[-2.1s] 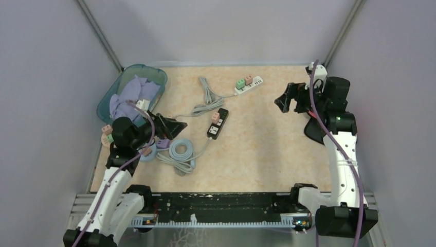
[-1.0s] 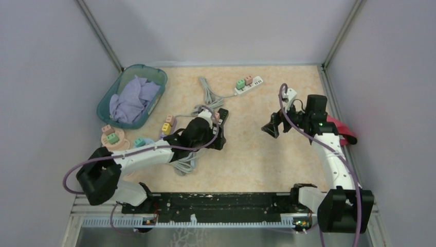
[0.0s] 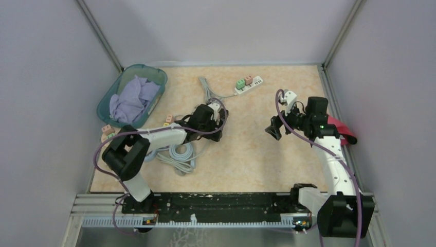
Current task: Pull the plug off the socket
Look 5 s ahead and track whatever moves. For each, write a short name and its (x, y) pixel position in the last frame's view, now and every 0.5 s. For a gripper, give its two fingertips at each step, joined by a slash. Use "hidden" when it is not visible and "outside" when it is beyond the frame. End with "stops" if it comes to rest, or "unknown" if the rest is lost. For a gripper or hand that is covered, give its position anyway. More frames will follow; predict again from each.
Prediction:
black power strip: (217, 123) (219, 125) (233, 141) (248, 158) (251, 162) stops
robot's left gripper: (207, 130)/(221, 135) (210, 130)/(218, 134) (226, 150)/(228, 159) (238, 157)/(239, 167) (238, 154)/(241, 171) (233, 145)/(239, 164) (236, 155)/(239, 172) (244, 156)/(246, 169) stops
robot's right gripper: (265, 129)/(278, 116) (266, 130)/(278, 116) (260, 156)/(261, 135) (256, 167)/(253, 148) (252, 162)/(251, 146) (250, 160)/(249, 150) (249, 159)/(249, 155) stops

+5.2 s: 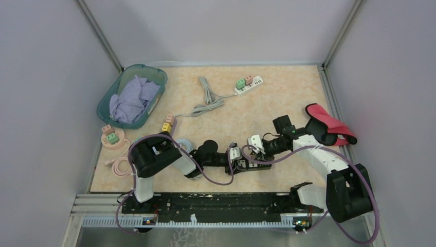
pink plug: (253, 158) (252, 157) (251, 157) (252, 157) (252, 158) (253, 154) (255, 146) (261, 133) (265, 121) (268, 110) (270, 102)
robot's right gripper: (251, 161)/(250, 157) (248, 160)/(248, 155) (249, 158)/(249, 153) (250, 160)/(249, 155) (250, 160)/(250, 155) (253, 155)/(252, 150) (255, 147)/(255, 143) (261, 132)/(263, 128) (265, 121)/(268, 119) (267, 105)/(269, 102) (270, 96)/(273, 95)

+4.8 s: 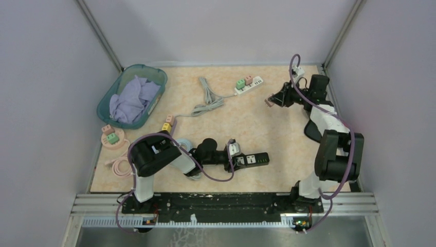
black power strip: (251, 160) (251, 160) (250, 160) (250, 160) (250, 160) (250, 160) (250, 160) (250, 160) (250, 160) (250, 160) (262, 141)
pink plug: (269, 102) (270, 101) (276, 100) (278, 100) hidden hidden (278, 100) (278, 100) (278, 100) (278, 100) hidden
robot's left gripper: (244, 155)/(246, 165) (244, 155)/(246, 165) (243, 155)/(245, 165) (244, 155)/(246, 164) (244, 150)/(247, 162) (235, 146)/(240, 159) (220, 129)/(231, 143) (201, 127)/(216, 136) (192, 129)/(208, 135) stops
robot's right gripper: (269, 98)/(272, 97) (270, 97)/(273, 97) (274, 96)/(280, 97) (277, 88)/(287, 87) (258, 123)/(262, 104) (256, 143)/(256, 122) (246, 159)/(241, 138) (242, 168)/(234, 149) (242, 171)/(234, 156) (241, 167)/(237, 158) (245, 146)/(244, 136)

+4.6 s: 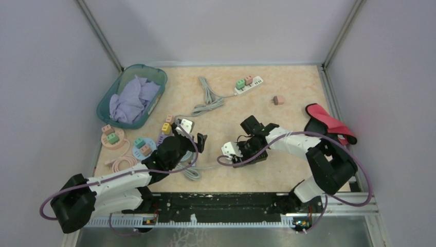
black power strip: (249, 158) (266, 135) (284, 113) (298, 101) (303, 98) (306, 101) (307, 103) (310, 106) stops
pink plug: (278, 100) hidden hidden (282, 97) (290, 93) (293, 91) stops
robot's left gripper: (190, 128)/(206, 135) (189, 128)/(205, 134) (190, 128)/(206, 134) (189, 129)/(205, 135) (187, 129)/(204, 135) (187, 129)/(204, 135) (189, 129)/(205, 136) (191, 130)/(206, 137) (198, 120)/(212, 129) (203, 109)/(217, 115) (205, 109)/(219, 111)
robot's right gripper: (240, 165)/(236, 156) (251, 137)/(252, 127) (273, 105)/(280, 99) (295, 90)/(305, 89) (300, 87)/(309, 90) (307, 91)/(316, 94) (306, 94)/(316, 97) (302, 88)/(314, 91) (280, 88)/(289, 84) (273, 108)/(280, 102) (273, 108)/(280, 102)

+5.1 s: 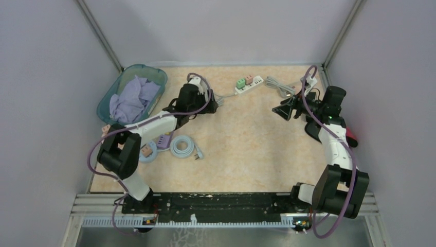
white power strip with plugs: (249, 85) (249, 85) (249, 85) (250, 85) (248, 93) (245, 107) (243, 121) stops
grey cord bundle of white strip: (207, 90) (207, 90) (207, 90) (209, 90) (213, 99) (217, 116) (221, 135) (223, 145) stops
robot's left gripper: (201, 105)/(216, 104) (198, 93)/(212, 89) (200, 95)/(211, 90) (208, 93)/(211, 92) (215, 85)/(216, 84) (218, 100)/(219, 99) (220, 140)/(221, 140) (220, 149)/(222, 149) (215, 137)/(224, 139) (216, 125)/(229, 125) (226, 120)/(244, 117)

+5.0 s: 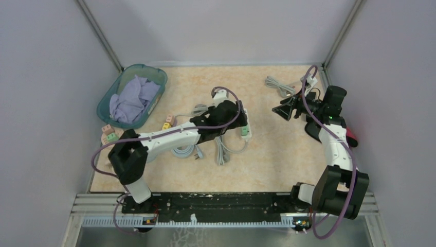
white power strip with plugs: (244, 123) (244, 123) (244, 123) (249, 130) (257, 141) (258, 147) stops
grey cord bundle of white strip: (222, 149) (222, 149) (222, 149) (217, 148) (210, 148) stops
robot's left gripper: (226, 120)/(244, 116) (223, 126)/(241, 124) (232, 125)/(246, 124) (242, 126)/(245, 126) (248, 137)/(250, 141) (247, 142)/(249, 151) (238, 135)/(243, 149) (225, 127)/(233, 144) (228, 129)/(234, 145) (228, 130)/(234, 146) (229, 134)/(233, 149)
robot's right gripper: (273, 108)/(280, 102) (273, 108)/(280, 102) (273, 108)/(280, 102) (273, 108)/(280, 102) (272, 109)/(279, 102) (271, 111)/(278, 103) (271, 113)/(277, 104) (268, 123)/(273, 109) (258, 143)/(260, 127) (258, 147)/(257, 135) (256, 145)/(255, 141)

